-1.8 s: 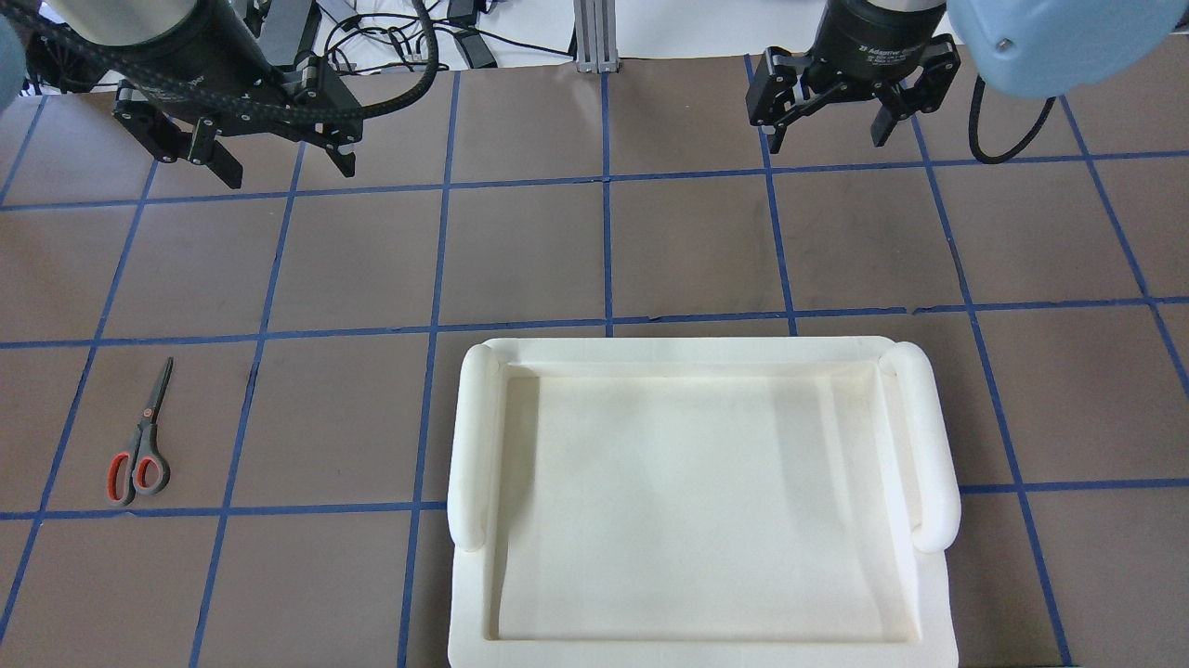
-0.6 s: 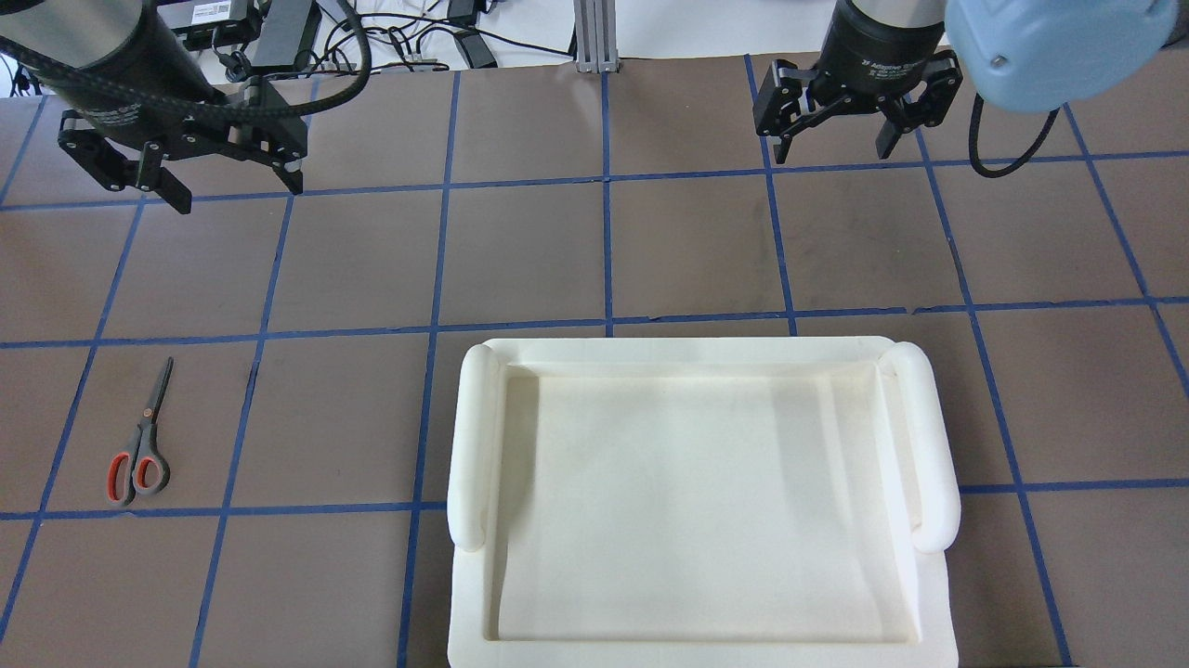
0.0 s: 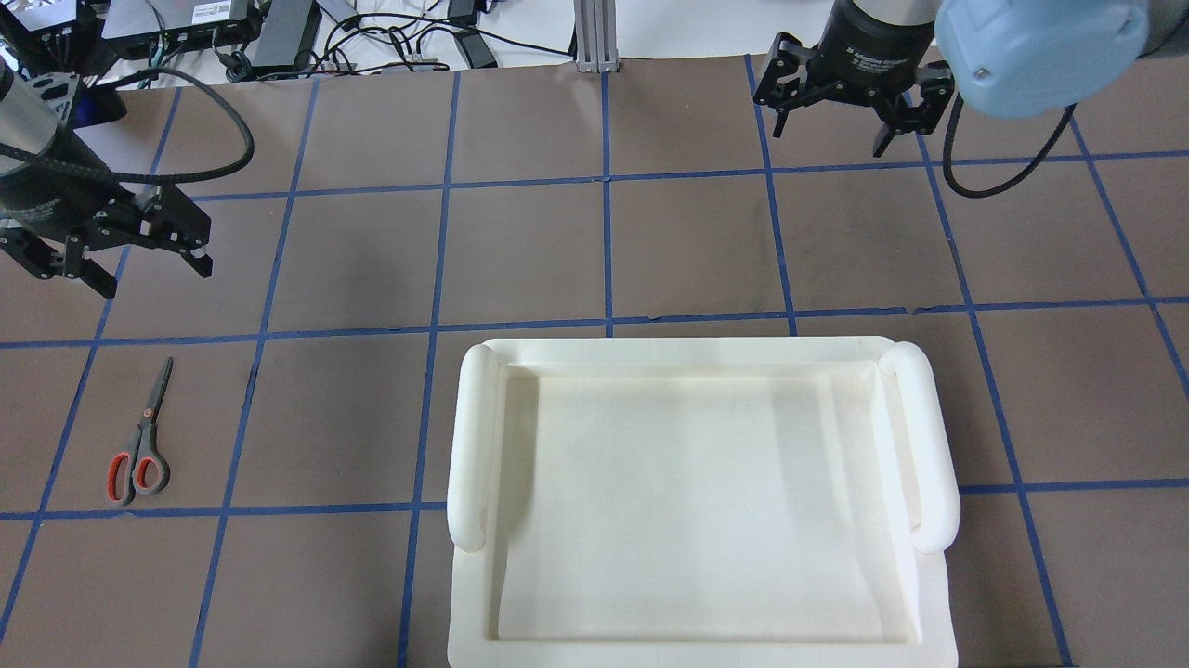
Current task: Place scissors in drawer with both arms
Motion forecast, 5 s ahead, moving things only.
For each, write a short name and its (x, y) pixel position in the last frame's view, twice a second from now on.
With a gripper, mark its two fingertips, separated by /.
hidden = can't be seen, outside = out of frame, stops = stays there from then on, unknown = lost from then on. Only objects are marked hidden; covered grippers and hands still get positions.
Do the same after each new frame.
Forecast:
scissors with red and grey handles: (141, 442) (141, 442) (141, 442) (141, 442) (141, 442) (143, 442) (146, 443) (142, 432) (126, 392) (139, 346) (211, 286)
robot's left gripper: (120, 289)/(209, 270) (119, 347)/(195, 333) (109, 382)/(172, 373) (122, 414)/(179, 409) (120, 424)/(177, 421) (131, 423)/(177, 422) (146, 423)/(173, 422) (148, 419)/(166, 419) (126, 394)/(144, 395) (127, 314)/(145, 318) (173, 239)/(194, 238)
robot's right gripper: (781, 131)/(872, 149) (738, 149)/(806, 196) (693, 205)/(736, 260) (671, 250)/(699, 305) (661, 278)/(682, 332) (652, 294)/(668, 348) (648, 304)/(663, 358) (651, 313)/(665, 365) (652, 317)/(665, 368) (653, 324)/(666, 374) (652, 327)/(666, 377)

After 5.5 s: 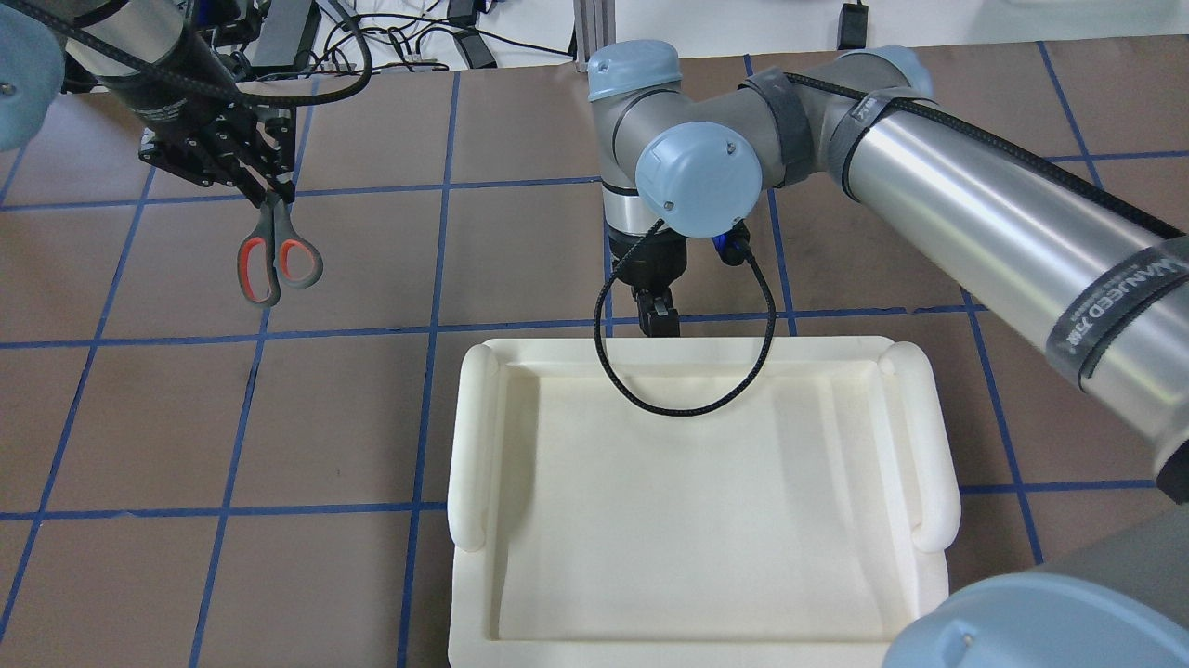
scissors with red and grey handles: (277, 232) (331, 216) (330, 223) stops
wooden drawer with white handle: hidden hidden hidden (663, 417) (663, 400) (662, 382) (660, 366) (660, 354) (660, 343) (663, 334) (667, 326)
robot's left gripper: (269, 200)/(293, 195) (319, 180)/(345, 175) (316, 186)/(343, 181) stops
robot's right gripper: (652, 331)/(666, 380) (654, 340)/(668, 388) (646, 319)/(663, 369) (640, 300)/(663, 350) (633, 279)/(659, 328) (630, 262)/(657, 311) (627, 248)/(655, 296) (624, 233)/(651, 281) (627, 221)/(654, 270) (633, 208)/(661, 256) (638, 200)/(667, 248)

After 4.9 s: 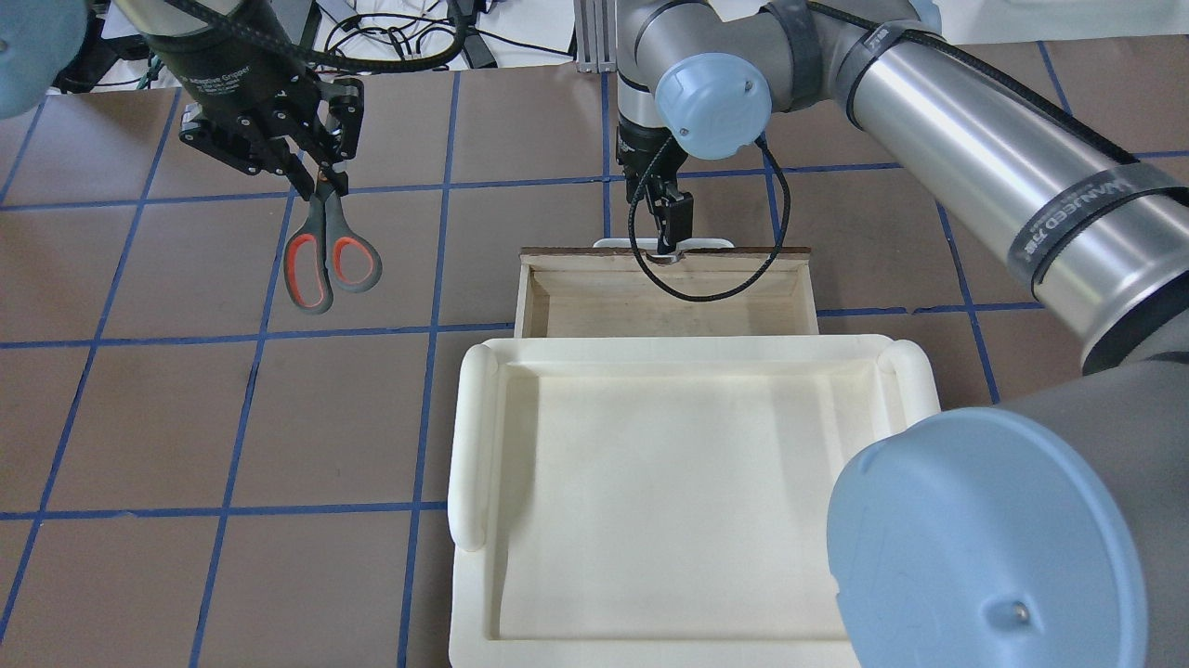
scissors with red and grey handles: (329, 228) (317, 231) (304, 228) (300, 226) (340, 224) (466, 244) (584, 270) (645, 299) (660, 316) (665, 329) (669, 342)
robot's left gripper: (316, 194)/(343, 189) (316, 197)/(343, 197) (325, 204)/(345, 214) (318, 206)/(327, 224) (368, 210)/(368, 231) (494, 234)/(491, 254) (606, 261)/(604, 280) (665, 291)/(664, 310) (676, 309)/(676, 328) (681, 321)/(680, 339) (692, 307)/(693, 361)
robot's right gripper: (638, 202)/(667, 250) (636, 196)/(666, 244) (634, 197)/(665, 244) (642, 177)/(678, 226) (688, 130)/(755, 167) (762, 114)/(848, 124) (786, 122)/(873, 129) (791, 138)/(878, 129) (799, 134)/(885, 124) (810, 136)/(896, 127) (811, 138)/(897, 129)

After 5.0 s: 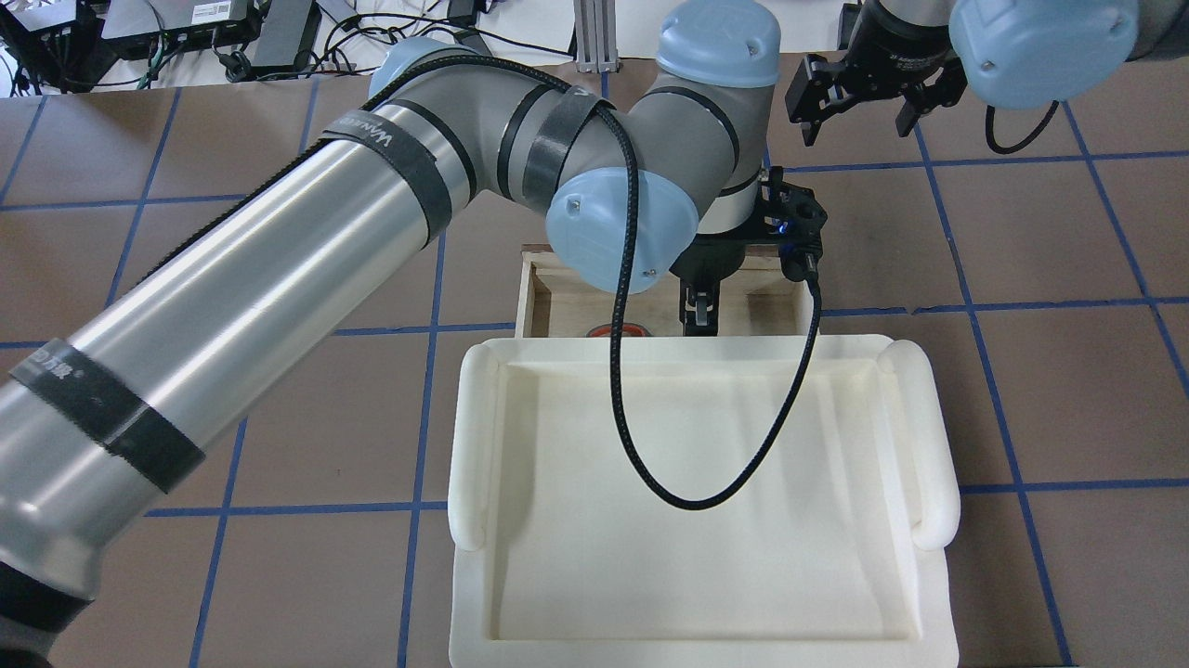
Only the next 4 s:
robot's left gripper: (692, 305)/(693, 360) (646, 248)/(657, 309) (547, 180)/(602, 235) (408, 140)/(498, 164) (300, 188)/(400, 196) (224, 220)/(332, 219) (168, 191)/(280, 183) (176, 195)/(287, 185) (177, 197)/(287, 188)
robot's right gripper: (811, 138)/(897, 130) (808, 141)/(894, 133) (777, 142)/(862, 137) (780, 147)/(866, 142) (789, 153)/(876, 146) (786, 156)/(873, 148) (790, 151)/(879, 142) (804, 157)/(900, 148) (804, 166)/(899, 156)

